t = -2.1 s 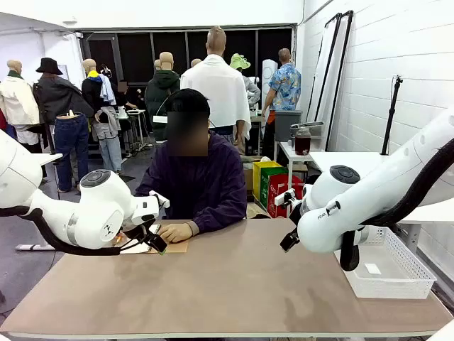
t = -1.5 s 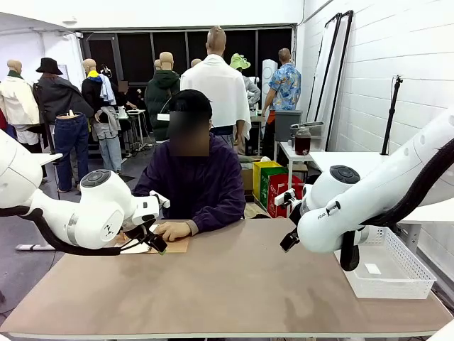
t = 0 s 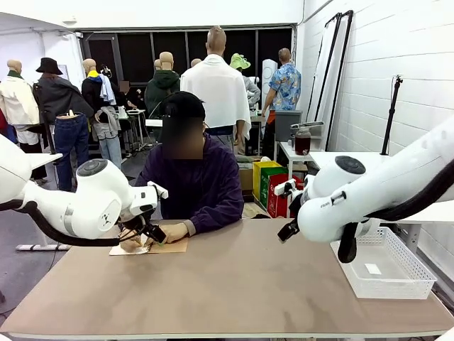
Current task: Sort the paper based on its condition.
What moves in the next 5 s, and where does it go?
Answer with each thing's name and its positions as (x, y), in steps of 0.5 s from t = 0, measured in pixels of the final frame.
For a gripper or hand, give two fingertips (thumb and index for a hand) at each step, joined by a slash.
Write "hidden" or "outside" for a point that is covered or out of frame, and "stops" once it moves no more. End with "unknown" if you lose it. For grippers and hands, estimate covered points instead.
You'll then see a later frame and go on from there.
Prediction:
orange pencil: (134, 232) (133, 231) (133, 230) (132, 229) (132, 229) (131, 229) (128, 229) (126, 229) (124, 229) stops
hand on the left: (143, 243)/(141, 247) (143, 243)/(141, 247) (142, 243)/(141, 247) (141, 243)/(140, 247) (140, 242)/(139, 247) (140, 242)/(138, 247) (137, 243)/(135, 247) (135, 243)/(133, 248) (134, 243)/(132, 248) (132, 242)/(130, 247) (130, 243)/(127, 248)
robot's left gripper: (162, 245)/(143, 234) (163, 224)/(143, 214) (159, 208)/(138, 199) (154, 205)/(133, 196) stops
robot's right gripper: (300, 230)/(281, 241) (305, 204)/(286, 215) (308, 192)/(290, 204) stops

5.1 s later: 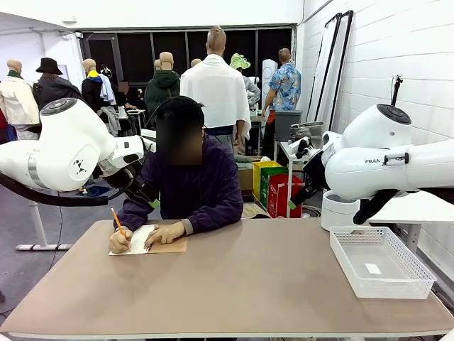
orange pencil: (121, 229) (118, 229) (116, 230) (113, 230) (110, 230) (108, 229) (107, 229) (116, 227) (165, 225) (205, 233) (210, 239)
hand on the left: (129, 243)/(127, 248) (127, 244)/(126, 249) (124, 244)/(122, 249) (121, 244)/(119, 249) (118, 244)/(116, 249) (115, 244)/(114, 249) (113, 243)/(111, 248) (119, 239)/(117, 244) (150, 223)/(145, 228) (146, 236)/(140, 243) (145, 245)/(142, 254)
hand on the right: (152, 232)/(145, 247) (152, 232)/(145, 247) (152, 232)/(145, 247) (152, 232)/(145, 247) (152, 232)/(145, 247) (152, 232)/(145, 247) (152, 232)/(145, 247) (153, 229)/(148, 242) (168, 221)/(170, 226) (204, 228)/(207, 232) (206, 235)/(213, 236)

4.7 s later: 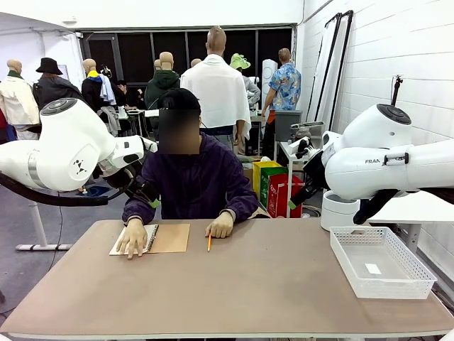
white sheet of paper: (135, 239) (135, 239) (135, 237) (134, 237) (134, 235) (140, 232) (145, 225) (151, 218) (154, 214) stops
hand on the left: (145, 247)/(140, 256) (145, 244)/(143, 252) (147, 241)/(144, 249) (144, 241)/(143, 247) (143, 242)/(140, 248) (147, 242)/(142, 249) (158, 231)/(153, 238) (170, 218)/(165, 224) (174, 211)/(169, 216) (165, 211)/(160, 215) (153, 212)/(148, 216)
hand on the right: (206, 235)/(213, 236) (206, 235)/(214, 237) (204, 233)/(215, 237) (174, 223)/(177, 231) (158, 230)/(154, 244) (156, 233)/(150, 248) (156, 234)/(150, 248) (156, 234)/(150, 248) (160, 229)/(154, 242) (169, 217)/(163, 227) (179, 208)/(174, 216)

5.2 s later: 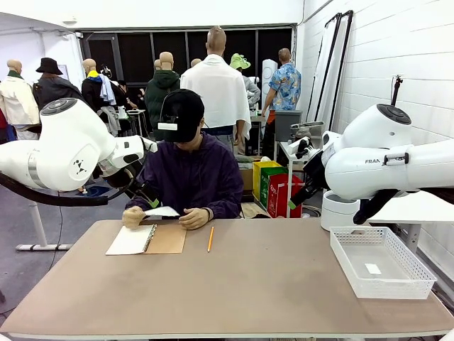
white sheet of paper: (157, 212) (152, 207) (159, 207) (166, 202) (177, 192) (202, 191) (232, 202) (240, 208) (241, 211) stops
hand on the left: (145, 213)/(140, 218) (142, 207)/(141, 214) (150, 205)/(150, 211) (154, 202)/(154, 207) (167, 200)/(173, 205) (169, 204)/(171, 212) (166, 210)/(166, 215) (165, 210)/(163, 215) (166, 212)/(164, 218) stops
hand on the right: (184, 210)/(179, 218) (184, 204)/(179, 216) (180, 197)/(176, 211) (184, 203)/(179, 207) (196, 200)/(189, 206) (216, 198)/(209, 204) (235, 203)/(229, 209) (237, 209)/(233, 216) (237, 211)/(233, 219) stops
robot's right gripper: (308, 193)/(291, 206) (308, 193)/(291, 206) (308, 193)/(291, 206) (308, 193)/(291, 206) (308, 193)/(291, 206) (308, 193)/(291, 206) (308, 193)/(291, 206) (308, 196)/(289, 205) (305, 211)/(283, 205) (303, 218)/(281, 207) (299, 216)/(278, 202)

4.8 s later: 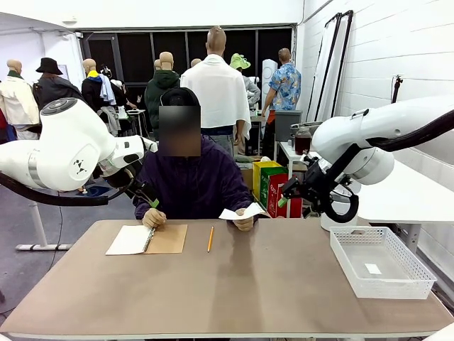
white sheet of paper: (244, 212) (244, 212) (243, 213) (244, 214) (244, 214) (242, 214) (244, 215) (273, 213) (314, 219) (327, 222) (331, 224)
orange pencil: (211, 239) (211, 239) (211, 239) (211, 239) (211, 239) (211, 239) (211, 239) (206, 237) (169, 212) (144, 216) (124, 229)
hand on the left: (165, 215)/(164, 220) (165, 215)/(164, 220) (166, 215)/(164, 220) (166, 215)/(165, 220) (166, 215)/(165, 220) (166, 215)/(165, 220) (166, 215)/(165, 220) (168, 215)/(166, 220) (165, 211)/(159, 214) (152, 224)/(147, 228) (137, 242)/(135, 247)
hand on the right: (237, 211)/(233, 220) (238, 211)/(234, 220) (238, 212)/(235, 221) (238, 212)/(235, 222) (238, 212)/(235, 222) (238, 212)/(235, 222) (226, 213)/(224, 230) (206, 230)/(210, 235) (174, 206)/(174, 215) (160, 212)/(156, 226) (151, 229)/(143, 245)
robot's right gripper: (303, 217)/(280, 206) (287, 214)/(269, 195) (274, 223)/(259, 202) (264, 220)/(251, 197) (257, 218)/(250, 203) (253, 214)/(251, 211) (250, 211)/(250, 211) (274, 201)/(274, 200) (321, 209)/(321, 209) (326, 211)/(326, 211) (331, 213)/(331, 213)

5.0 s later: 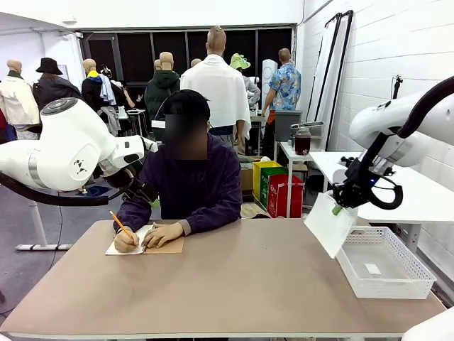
white sheet of paper: (331, 224) (341, 227) (351, 230) (358, 240) (360, 249) (363, 255) (370, 258) (376, 259) stops
orange pencil: (124, 229) (125, 229) (125, 230) (125, 230) (124, 229) (120, 230) (120, 229) (115, 230) stops
hand on the left: (137, 242)/(135, 247) (137, 242)/(134, 247) (137, 243)/(134, 248) (136, 243)/(131, 248) (134, 243)/(129, 248) (131, 244)/(126, 247) (130, 244)/(125, 247) (126, 244)/(121, 247) (124, 244)/(119, 247) (122, 244)/(117, 247) (121, 244)/(116, 247)
robot's right gripper: (331, 213)/(331, 213) (354, 220)/(354, 220) (361, 220)/(361, 220) (364, 230)/(364, 230) (364, 240)/(364, 240) (366, 250)/(366, 250) (379, 253)/(362, 248) (387, 251)/(358, 244) (388, 252)/(358, 244) (388, 252)/(358, 244) (388, 246)/(358, 239)

